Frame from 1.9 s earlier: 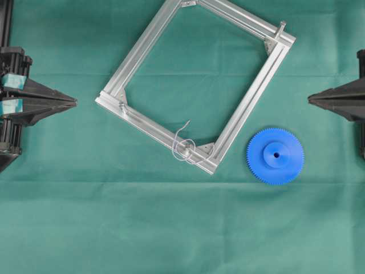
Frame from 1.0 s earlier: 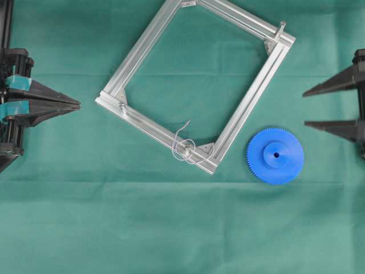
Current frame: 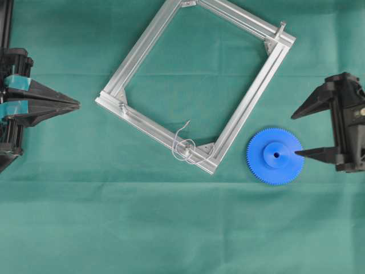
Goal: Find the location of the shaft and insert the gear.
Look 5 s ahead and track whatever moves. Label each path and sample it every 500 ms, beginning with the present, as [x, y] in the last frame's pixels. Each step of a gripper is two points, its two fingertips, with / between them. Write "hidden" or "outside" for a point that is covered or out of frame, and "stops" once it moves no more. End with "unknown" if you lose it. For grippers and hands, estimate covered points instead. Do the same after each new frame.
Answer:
blue plastic gear: [275, 156] [275, 156] [275, 156] [275, 156] [275, 156] [275, 156] [275, 156] [276, 157] [278, 154] [270, 153] [242, 154]
robot's right gripper: [286, 155]/[287, 113] [277, 161]/[280, 121] [272, 166]/[275, 129] [269, 168]/[272, 132] [266, 170]/[269, 135] [265, 173]/[269, 138] [264, 169]/[268, 142] [264, 169]/[269, 142] [265, 166]/[271, 137] [261, 164]/[267, 134] [228, 166]/[234, 134]

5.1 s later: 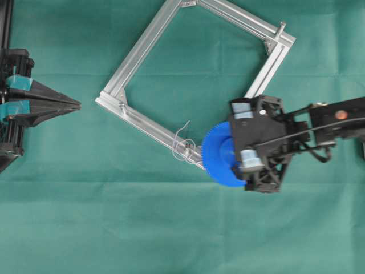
blue plastic gear: [234, 154] [207, 156] [201, 151] [196, 151] [187, 151] [183, 142] [183, 137] [185, 139] [187, 145] [197, 149] [199, 150]
robot's right gripper: [218, 166]/[225, 135] [191, 167]/[199, 135] [186, 160]/[194, 130] [183, 160]/[191, 131] [171, 161]/[179, 131] [167, 151]/[175, 121] [169, 141]/[178, 112] [175, 146]/[183, 116] [176, 156]/[184, 127] [187, 159]/[195, 131] [187, 160]/[195, 131]

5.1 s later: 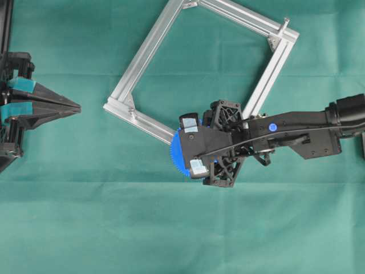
robot's right gripper: [187, 159]/[195, 131] [187, 159]/[195, 131] [187, 162]/[196, 128] [186, 162]/[195, 126] [184, 158]/[192, 120] [192, 145]/[200, 103] [207, 149]/[212, 105] [234, 153]/[235, 109] [252, 155]/[251, 111] stops

